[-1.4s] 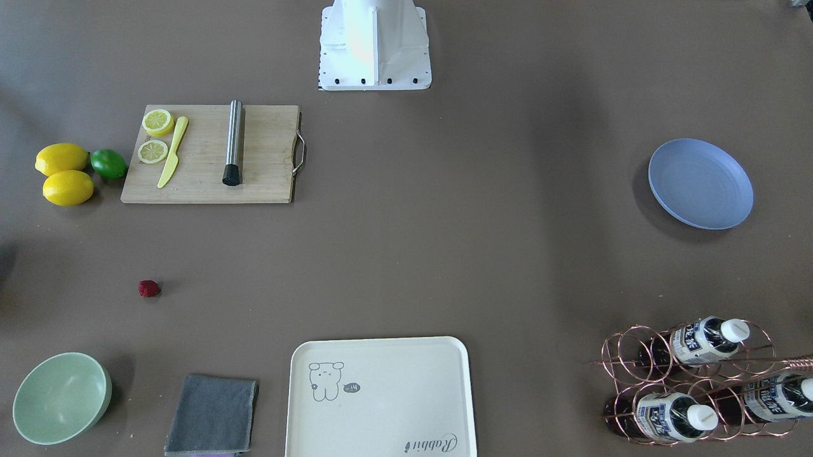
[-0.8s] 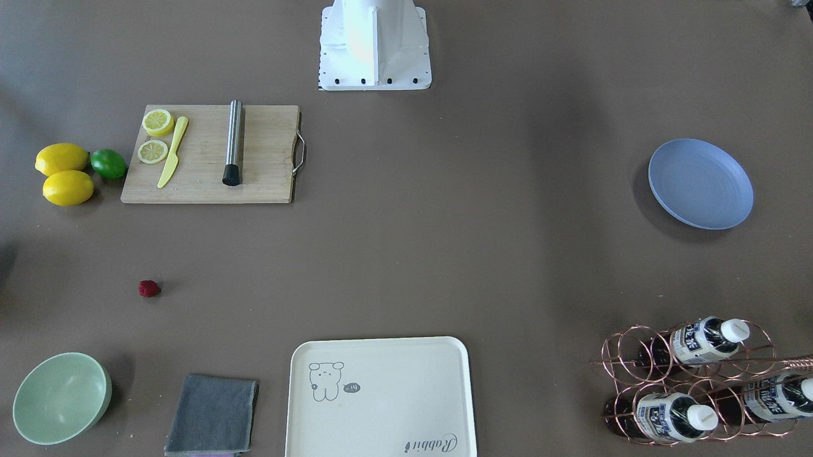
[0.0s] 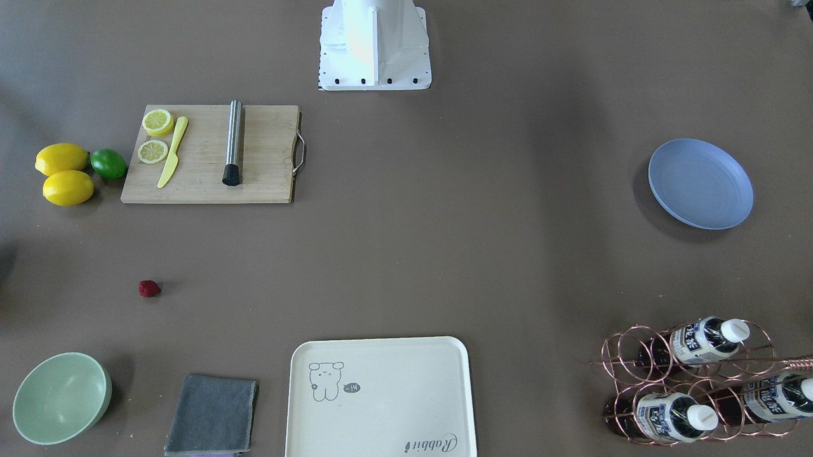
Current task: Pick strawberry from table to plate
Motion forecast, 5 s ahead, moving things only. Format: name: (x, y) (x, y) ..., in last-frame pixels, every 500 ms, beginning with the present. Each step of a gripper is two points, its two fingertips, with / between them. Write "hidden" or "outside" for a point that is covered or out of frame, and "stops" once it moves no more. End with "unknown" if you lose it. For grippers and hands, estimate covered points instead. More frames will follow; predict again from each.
robot's left gripper: outside outside outside outside outside outside outside outside outside outside/(786, 175) (787, 190)/(751, 181)

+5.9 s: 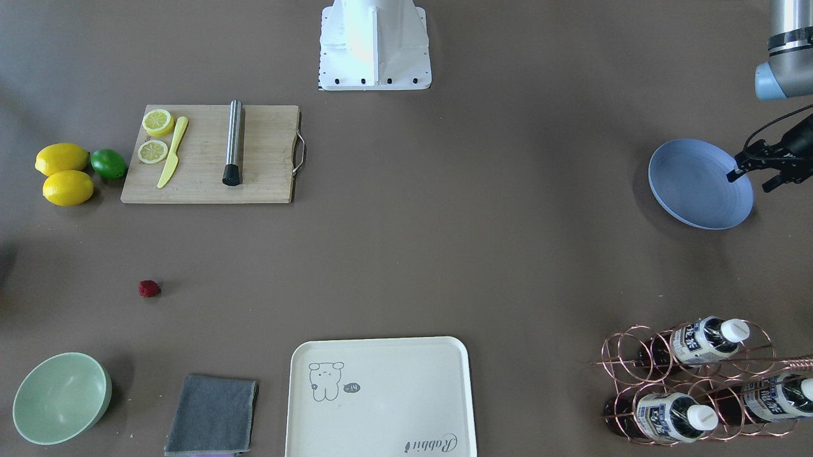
blue plate: (701, 184) (696, 182) (690, 180) (697, 184) (663, 189) (565, 196) (472, 203) (429, 196) (386, 190) (368, 189) (371, 194)
robot's left gripper: (764, 189)/(731, 180) (756, 188)/(732, 181) (738, 183)/(735, 182) (746, 191)/(744, 191) (733, 192)/(732, 191) (636, 195)/(635, 194) (525, 199)/(523, 199) (439, 178)/(438, 178) (417, 176)/(416, 176) (419, 188)/(418, 188) (447, 203)/(426, 202)
robot's right gripper: outside outside outside outside outside outside (22, 234)/outside (73, 245)/(17, 248) (114, 262)/(63, 264) (133, 262)/(83, 264) (136, 263)/(87, 265)

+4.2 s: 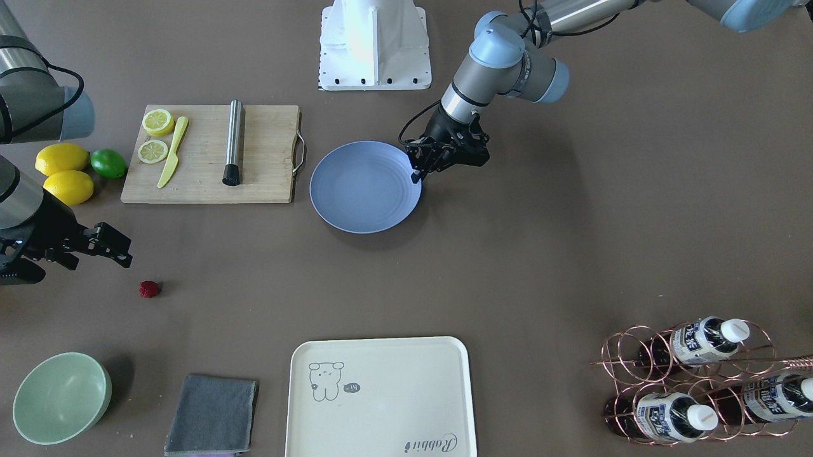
red strawberry: (149, 288) (149, 288) (149, 288) (149, 288) (149, 288) (151, 289) (156, 289) (199, 277) (251, 262) (305, 228) (360, 178)
robot's left gripper: (416, 182)/(415, 182) (430, 197)/(423, 197) (461, 203)/(429, 202) (484, 212)/(446, 209) (501, 217)/(461, 213) (505, 211)/(464, 207) (514, 212)/(473, 207) (537, 217)/(496, 212) (636, 235)/(585, 227) (750, 225)/(691, 215) outside/(783, 184)
robot's right gripper: (126, 263)/(76, 265) (135, 262)/(86, 264) (139, 264)/(90, 266) (161, 283)/(112, 285) (167, 289)/(118, 291) (165, 288)/(121, 288) (171, 289)/(145, 289) (181, 293)/(164, 294) (265, 266)/(248, 266) (346, 214)/(330, 216) (377, 172)/(362, 175)

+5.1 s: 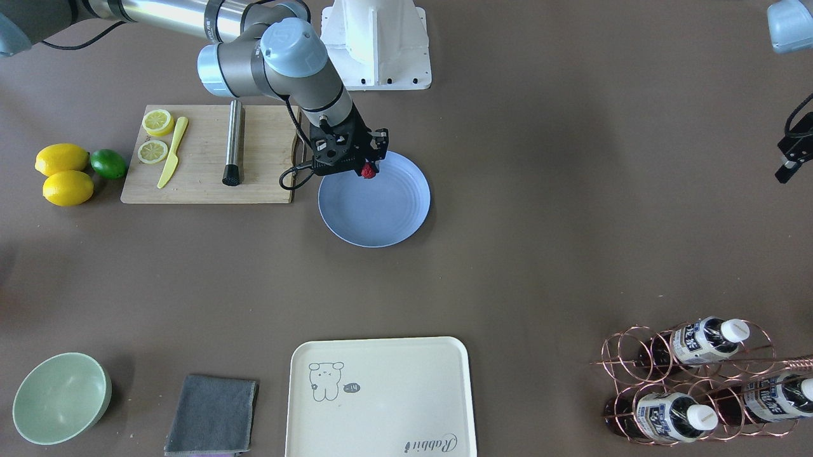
red strawberry: (368, 170) (371, 185) (374, 199) stops
robot's left gripper: outside/(793, 181) outside/(809, 183) outside/(810, 182) outside/(810, 182) outside/(811, 180) outside/(811, 179) outside/(812, 173) outside/(809, 168) outside/(798, 166) outside/(802, 169) outside
robot's right gripper: (379, 170)/(364, 172) (380, 182)/(366, 185) (383, 201)/(368, 203) (381, 201)/(367, 203) (390, 197)/(362, 199) (389, 202)/(348, 204) (327, 228)/(281, 229) (178, 244)/(126, 250) (5, 233)/outside outside outside

